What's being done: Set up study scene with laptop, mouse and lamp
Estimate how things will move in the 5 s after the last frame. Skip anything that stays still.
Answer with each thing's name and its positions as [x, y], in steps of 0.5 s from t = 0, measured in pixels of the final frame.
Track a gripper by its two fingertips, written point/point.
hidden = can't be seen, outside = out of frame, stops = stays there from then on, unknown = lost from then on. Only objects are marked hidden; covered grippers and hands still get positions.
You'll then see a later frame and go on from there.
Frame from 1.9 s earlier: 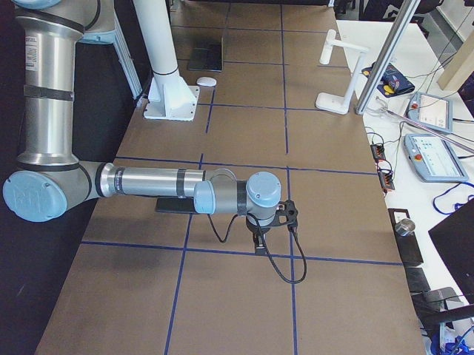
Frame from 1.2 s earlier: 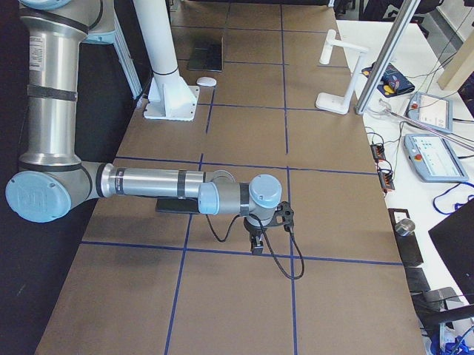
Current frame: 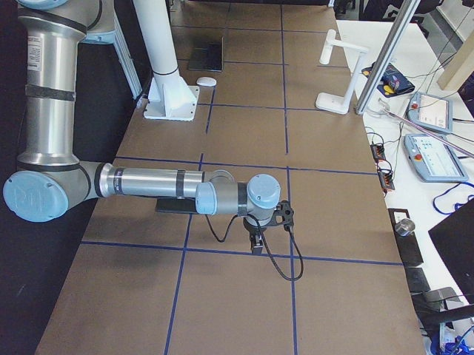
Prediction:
grey open laptop: [210, 54] [210, 54] [210, 54] [210, 54] [210, 54] [210, 54] [211, 53] [218, 49] [225, 45] [244, 49] [263, 61]
robot's left gripper: outside/[259, 2] outside/[256, 2] [243, 4]/[248, 8] [227, 8]/[235, 13] [221, 12]/[233, 18] [219, 18]/[231, 23] [219, 26]/[227, 29] [223, 28]/[225, 29] [232, 24]/[233, 24] [253, 28]/[253, 28] [276, 37]/[277, 37]
robot's right gripper: [251, 222]/[254, 248] [250, 222]/[253, 247] [246, 223]/[250, 248] [246, 221]/[250, 246] [246, 219]/[250, 243] [246, 218]/[250, 242] [246, 217]/[251, 241] stops

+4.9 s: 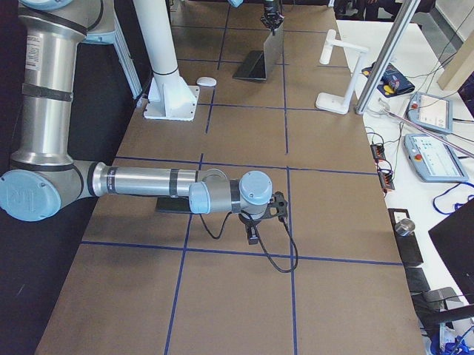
grey open laptop: [262, 57] [266, 73] [269, 89] [273, 100] [278, 102] stops
robot's left gripper: [271, 34]/[272, 34] [285, 47]/[286, 47] [288, 65]/[289, 65] [294, 73]/[294, 73] [296, 74]/[297, 74] [293, 75]/[302, 73] [282, 63]/[296, 62] [261, 56]/[273, 56] [249, 53]/[260, 56] stops
robot's right gripper: [247, 213]/[251, 238] [247, 213]/[251, 237] [247, 213]/[251, 237] [247, 212]/[251, 237] [247, 212]/[251, 237] [247, 211]/[251, 236] [249, 191]/[250, 215] [235, 184]/[233, 206] [209, 193]/[205, 213] [199, 196]/[194, 214] [195, 200]/[191, 217]

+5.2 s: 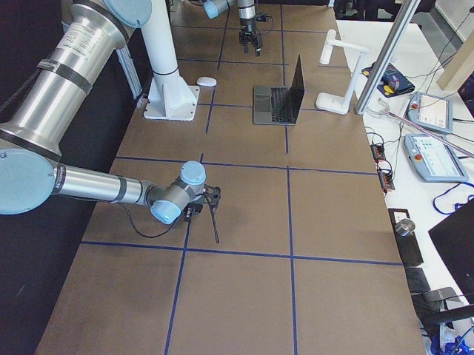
black mouse pad: [179, 201] [186, 193] [194, 184] [207, 174] [234, 159] [261, 144] [272, 138] stops
robot's left gripper: [246, 53]/[257, 56] [246, 50]/[256, 52] [245, 47]/[255, 50] [242, 49]/[252, 52] [237, 51]/[244, 56] [230, 51]/[233, 58] [220, 57]/[219, 65] [215, 59]/[213, 68] [210, 65]/[206, 75] [209, 70]/[204, 80] [210, 74]/[205, 83]
robot's right gripper: [194, 202]/[190, 218] [190, 206]/[188, 215] [192, 203]/[192, 203] [219, 173]/[219, 174] [256, 154]/[256, 154] [279, 142]/[278, 143] [283, 140]/[283, 141] [286, 136]/[283, 145] [290, 132]/[285, 150] stops

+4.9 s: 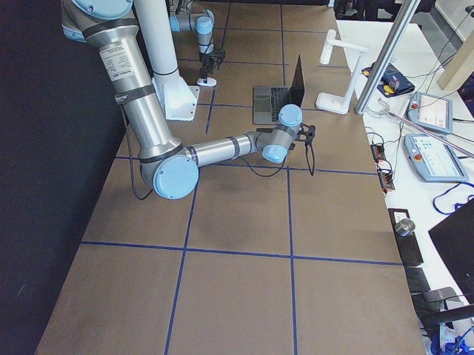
white computer mouse: [207, 81] [207, 81] [207, 81] [207, 81] [207, 81] [209, 81] [211, 81] [219, 87] [233, 100] [249, 117] hidden
robot's left gripper: [210, 74]/[205, 83] [210, 74]/[205, 83] [210, 75]/[205, 84] [210, 76]/[205, 84] [210, 76]/[205, 85] [209, 78]/[205, 84] [211, 78]/[207, 83] [222, 83]/[218, 89] [235, 96]/[232, 102] [252, 116]/[248, 123] [264, 129]/[261, 136]
robot's right gripper: [290, 134]/[285, 151] [289, 134]/[284, 151] [289, 133]/[285, 151] [289, 133]/[284, 151] [289, 132]/[285, 150] [289, 131]/[285, 149] [289, 129]/[284, 147] [289, 134]/[283, 152] [287, 146]/[280, 165] [285, 150]/[278, 169] [285, 149]/[278, 168]

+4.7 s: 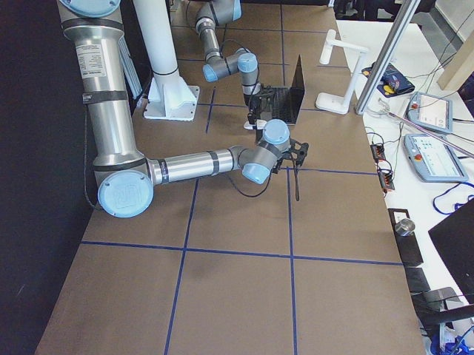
white computer mouse: [256, 124] hidden hidden hidden hidden hidden hidden hidden [274, 136] stops
robot's left gripper: [257, 121]/[254, 128] [267, 131]/[264, 138] [275, 130]/[272, 138] [276, 131]/[274, 138] [276, 128]/[273, 139] [274, 128]/[272, 138] [267, 118]/[265, 126] [266, 99]/[264, 107] [266, 71]/[265, 78] [268, 50]/[265, 58] [274, 29]/[268, 37]
robot's right gripper: [285, 149]/[278, 168] [284, 149]/[277, 168] [284, 147]/[277, 167] [284, 145]/[277, 165] [284, 145]/[277, 164] [284, 145]/[277, 165] [287, 149]/[279, 169] [284, 158]/[277, 179] [281, 168]/[277, 190] [277, 185]/[277, 208] [270, 200]/[274, 224]

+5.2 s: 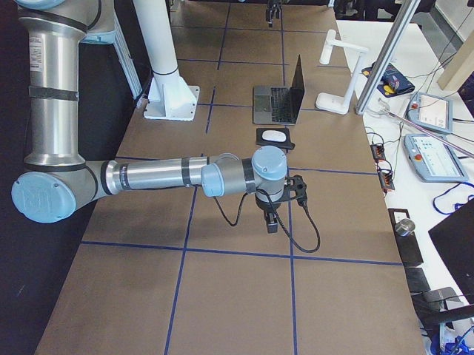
robot's left gripper: [276, 18]/[270, 26] [276, 0]/[269, 7] outside outside outside outside outside outside stops
robot's right gripper: [266, 203]/[271, 228] [262, 207]/[267, 232] [262, 209]/[266, 233] [260, 209]/[264, 234] [254, 212]/[257, 237] [249, 215]/[251, 240] [252, 211]/[255, 235] [255, 208]/[259, 232] stops

